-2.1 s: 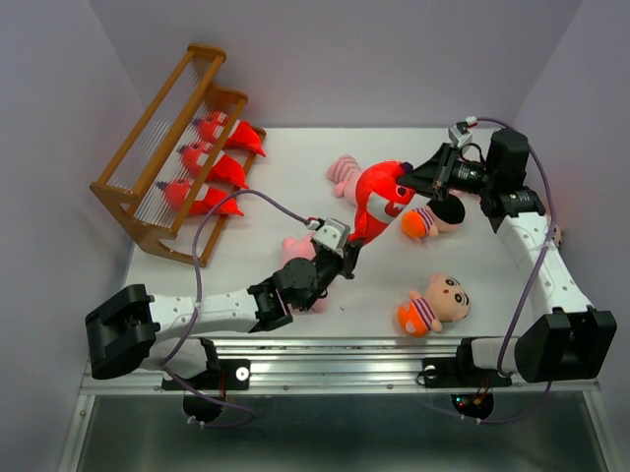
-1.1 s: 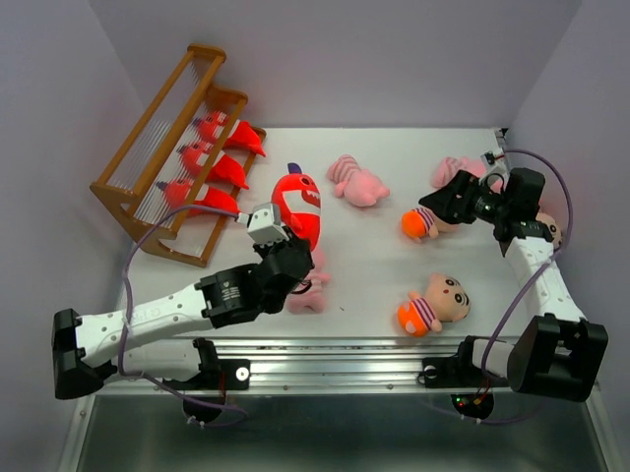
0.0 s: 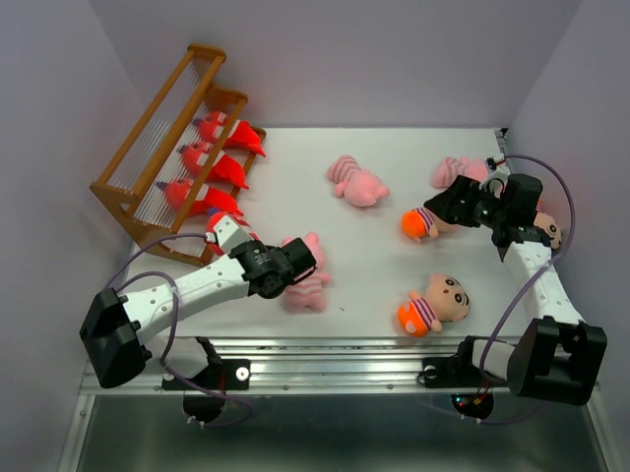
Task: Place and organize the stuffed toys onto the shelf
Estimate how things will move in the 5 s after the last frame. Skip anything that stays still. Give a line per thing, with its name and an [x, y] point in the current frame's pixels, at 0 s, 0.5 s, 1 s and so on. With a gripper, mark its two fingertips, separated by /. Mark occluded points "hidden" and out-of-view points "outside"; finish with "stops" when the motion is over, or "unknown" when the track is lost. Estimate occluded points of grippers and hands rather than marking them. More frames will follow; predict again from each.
red shark plush: [231, 234] [214, 233] [207, 234] [199, 234] [193, 233] [188, 233] [185, 230] stops
robot's left gripper: [254, 258]/[257, 254] [241, 250]/[244, 247] [229, 252]/[232, 248] [219, 252]/[222, 249] [215, 251]/[217, 247] [210, 252]/[212, 249] [206, 248]/[209, 244] [201, 242]/[203, 239] [207, 243]/[209, 239] stops

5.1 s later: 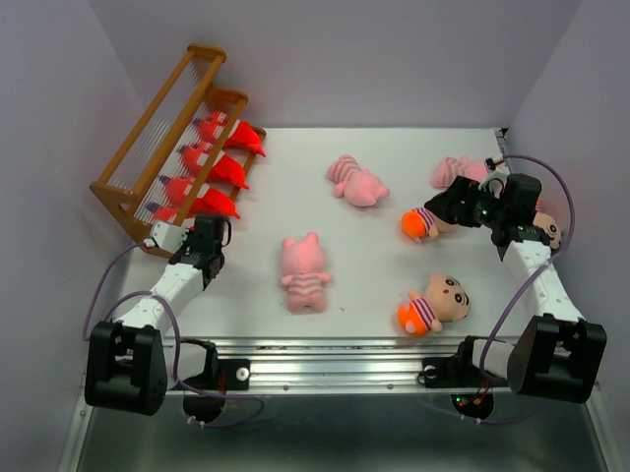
pink striped plush: [304, 272] [304, 272] [304, 272] [304, 272] [304, 272] [304, 272] [308, 272] [327, 269] [361, 260] [381, 254] [385, 249]
robot's left gripper: [205, 247]/[206, 243] [202, 257]/[211, 233] [205, 255]/[218, 227] [216, 257]/[237, 235] [281, 241]/[306, 239] [294, 236]/[325, 234] [310, 250]/[310, 250] [335, 224]/[335, 224] [376, 222]/[376, 222] [398, 212]/[398, 212] [401, 208]/[401, 208]
robot's right gripper: [426, 203]/[448, 208] [426, 203]/[449, 208] [426, 203]/[449, 208] [421, 208]/[443, 208] [411, 232]/[422, 219] [410, 235]/[421, 221] [411, 235]/[422, 221] [410, 239]/[418, 224] [398, 256]/[398, 233] [392, 254]/[393, 236] [392, 244]/[392, 244]

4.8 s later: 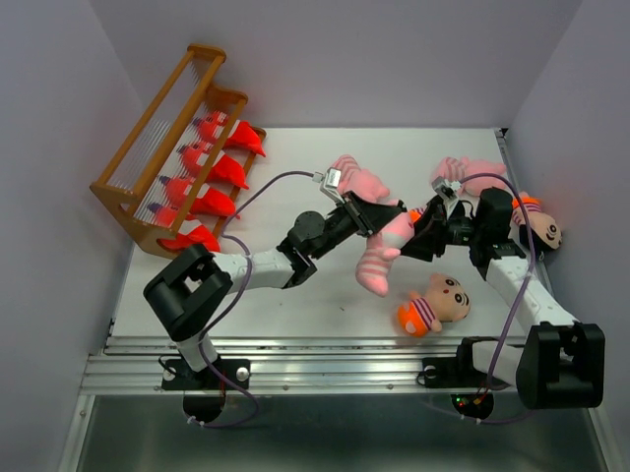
pink striped plush: [385, 250] [386, 247] [396, 225] [401, 216] [402, 216] [400, 216] [391, 212] [359, 193] [316, 162] [262, 127] [249, 124]
robot's left gripper: [400, 208]/[400, 208] [386, 205]/[403, 205] [333, 194]/[364, 199] [361, 255]/[388, 271] [368, 243]/[395, 255] [366, 240]/[390, 247] [375, 241]/[379, 242] [364, 237]/[368, 237] [306, 192]/[309, 190] [280, 162]/[281, 159] [269, 148]/[270, 144]
robot's right gripper: [393, 249]/[392, 240] [392, 243]/[392, 243] [402, 227]/[402, 226] [411, 222]/[412, 221] [410, 223]/[410, 222] [408, 224]/[408, 224] [405, 225]/[406, 225] [397, 228]/[416, 217] [405, 221]/[427, 210] stops

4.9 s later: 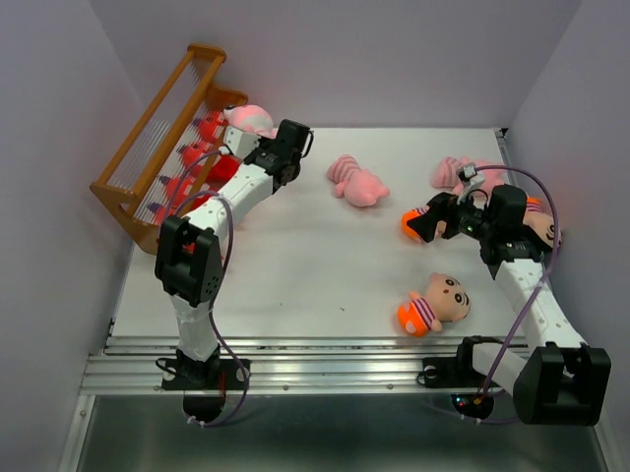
pink striped plush: [252, 126] [239, 118] [227, 109] [222, 102] [214, 100] [207, 100] [206, 105] [209, 109] stops
robot's left gripper: [272, 152]/[273, 149] [261, 142]/[261, 139] [250, 125]/[250, 121] [244, 115]/[244, 112] [239, 112]/[238, 108] [228, 111]/[227, 107] [228, 113]/[227, 110] [233, 125]/[229, 112] [237, 137]/[231, 109] [237, 142]/[236, 111] [259, 154]/[273, 127]

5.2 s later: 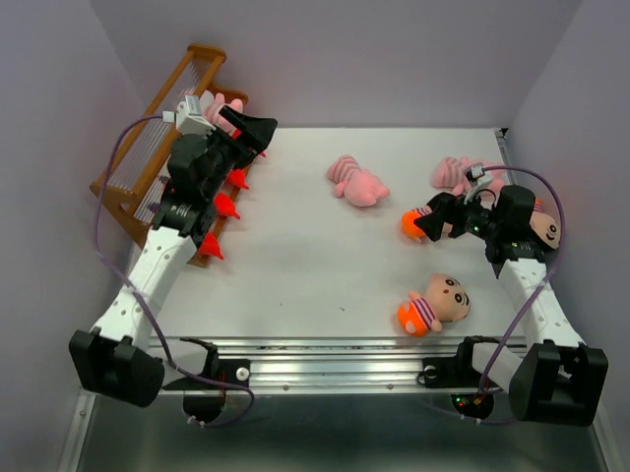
pink striped plush: [357, 183] [357, 183] [357, 183] [359, 184] [366, 189] [379, 207] [381, 247] [379, 263] [365, 263] [353, 253] [372, 260]
robot's left gripper: [253, 138]/[275, 121] [225, 142]/[258, 149] [262, 245]/[282, 248] [264, 254]/[281, 257] [287, 262]/[304, 262] [322, 250]/[339, 248] [342, 245]/[360, 253] [364, 262]/[364, 262] [350, 272]/[352, 274] [336, 254]/[338, 256] [375, 276]/[374, 277]
robot's right gripper: [414, 219]/[437, 209] [412, 221]/[432, 210] [394, 200]/[411, 196] [366, 182]/[386, 176] [376, 192]/[376, 192] [400, 203]/[400, 203] [403, 245]/[403, 245] [399, 261]/[399, 260] [389, 251]/[403, 227] [380, 219]/[400, 222] [377, 214]/[395, 220]

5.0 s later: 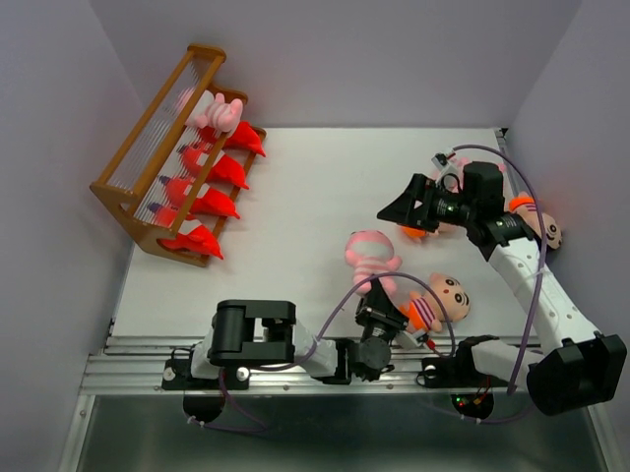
pink striped plush: [372, 260] [377, 257] [379, 256] [382, 240] [399, 203] [436, 173] [445, 173] [435, 189] [425, 193] [415, 196] [406, 200]
robot's left gripper: [375, 276]/[374, 277] [381, 273]/[380, 274] [385, 270]/[384, 271] [374, 257]/[373, 274] [355, 261]/[365, 278] [362, 238]/[371, 254] [351, 145]/[388, 153] [354, 174]/[385, 180] [387, 232]/[413, 234] [379, 220]/[405, 219] [393, 220]/[401, 220]
robot's right gripper: [377, 214]/[395, 220] [376, 234]/[392, 232] [381, 238]/[384, 237] [385, 224]/[385, 224] [403, 177]/[403, 177] [444, 151]/[444, 151] [463, 143]/[463, 143] [439, 170]/[439, 170] [421, 172]/[421, 172] [416, 175]/[416, 175] [412, 177]/[412, 177]

